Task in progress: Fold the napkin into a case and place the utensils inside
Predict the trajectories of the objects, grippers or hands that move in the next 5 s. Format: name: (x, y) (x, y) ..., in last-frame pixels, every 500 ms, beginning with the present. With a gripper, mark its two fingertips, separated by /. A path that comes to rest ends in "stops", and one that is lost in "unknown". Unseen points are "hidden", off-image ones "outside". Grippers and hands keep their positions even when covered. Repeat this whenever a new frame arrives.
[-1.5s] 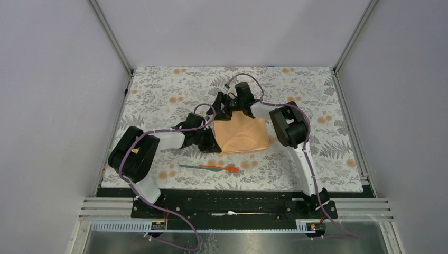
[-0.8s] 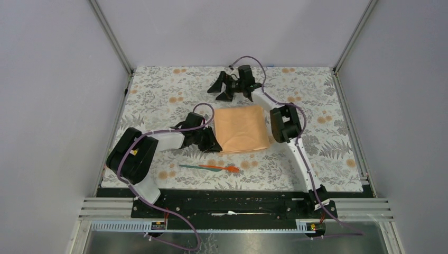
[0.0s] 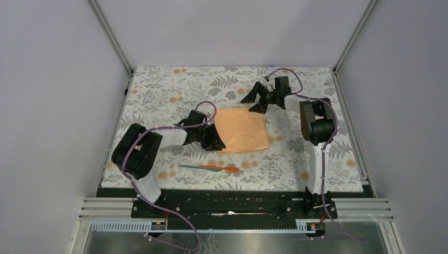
robot's left gripper: (222, 149)/(226, 147) (222, 148)/(226, 147) (225, 130)/(233, 126) (220, 124)/(230, 118) (221, 125)/(232, 120) (220, 147)/(232, 143) (218, 144)/(227, 141) (218, 150)/(223, 148) stops
robot's right gripper: (241, 102)/(249, 109) (246, 92)/(251, 100) (255, 91)/(264, 99) (252, 133)/(263, 139) (256, 135)/(267, 140) (261, 141)/(275, 146) (268, 144)/(275, 147) (270, 143)/(275, 145) (270, 142)/(273, 143) (269, 141)/(272, 143) (269, 141)/(269, 141)

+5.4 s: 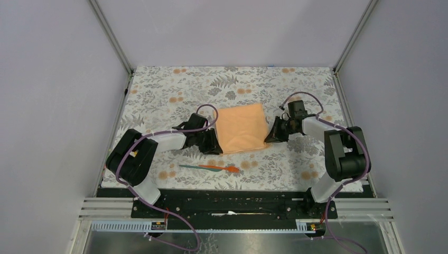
robot's left gripper: (219, 153)/(222, 152) (220, 153)/(222, 152) (219, 153)/(224, 152) (218, 154)/(221, 152) (218, 154)/(220, 153) (218, 154)/(220, 153) (218, 154)/(220, 153) (218, 154)/(220, 153) (215, 154)/(218, 153) (225, 139)/(227, 138) (223, 142)/(224, 141)
robot's right gripper: (265, 141)/(265, 141) (234, 128)/(234, 128) (223, 119)/(223, 119) (221, 118)/(221, 118) (219, 114)/(219, 114) (217, 111)/(217, 111) (216, 110)/(216, 110) (215, 108)/(215, 108) (213, 106)/(218, 110) (223, 101)/(231, 106) (233, 111)/(240, 116)

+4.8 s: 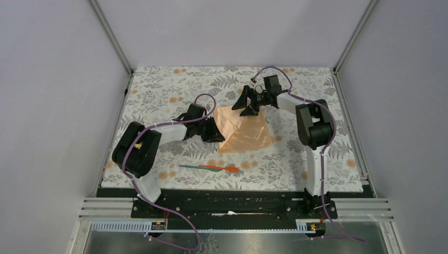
robot's left gripper: (223, 140)/(225, 139) (222, 145)/(224, 144) (219, 141)/(227, 137) (217, 110)/(225, 107) (212, 108)/(219, 107) (213, 110)/(217, 109) (214, 111)/(215, 111) (212, 111)/(213, 110) (210, 111)/(214, 111) (220, 105)/(224, 103) (216, 113)/(219, 112)
robot's right gripper: (232, 109)/(240, 115) (237, 109)/(242, 115) (239, 99)/(245, 106) (248, 97)/(252, 101) (249, 101)/(252, 104) (249, 104)/(252, 106) (248, 103)/(252, 106) (248, 103)/(252, 107) (247, 102)/(251, 106) stops

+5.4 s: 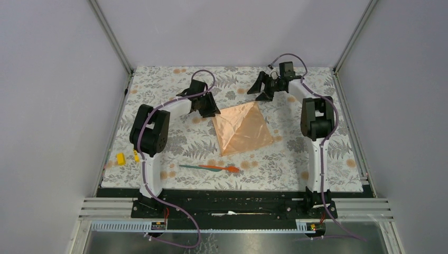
robot's left gripper: (215, 115)/(219, 112) (215, 116)/(218, 114) (212, 117)/(215, 116) (211, 112)/(214, 110) (211, 112)/(214, 111) (213, 111)/(213, 111) (211, 110)/(211, 110) (209, 115)/(209, 115) stops
robot's right gripper: (247, 94)/(255, 99) (229, 107)/(237, 113) (243, 101)/(249, 108) (234, 102)/(241, 108) (234, 102)/(241, 108) (233, 106)/(240, 111) (221, 120)/(228, 125) (215, 130)/(221, 136) (217, 141)/(222, 146) (213, 139)/(219, 143) (213, 146)/(219, 150)

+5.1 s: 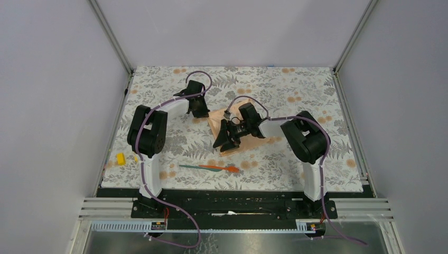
robot's left gripper: (207, 116)/(207, 115) (201, 113)/(209, 110) (204, 120)/(210, 117) (204, 122)/(210, 120) (208, 118)/(212, 115) (209, 118)/(210, 117) (207, 118)/(211, 116) (198, 102)/(205, 98) (187, 110)/(198, 106) (178, 109)/(188, 105) (178, 109)/(188, 104)

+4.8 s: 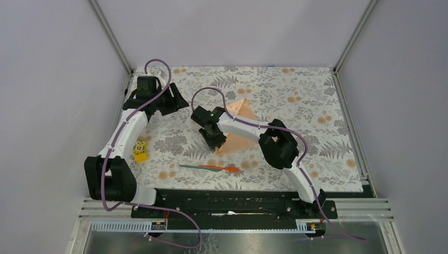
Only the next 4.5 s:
robot's left gripper: (178, 109)/(188, 104) (177, 109)/(187, 104) (176, 108)/(186, 103) (185, 120)/(193, 112) (194, 133)/(200, 121) (177, 117)/(188, 107) (172, 121)/(183, 110) (172, 122)/(182, 111) (176, 125)/(185, 113) (200, 135)/(207, 123)

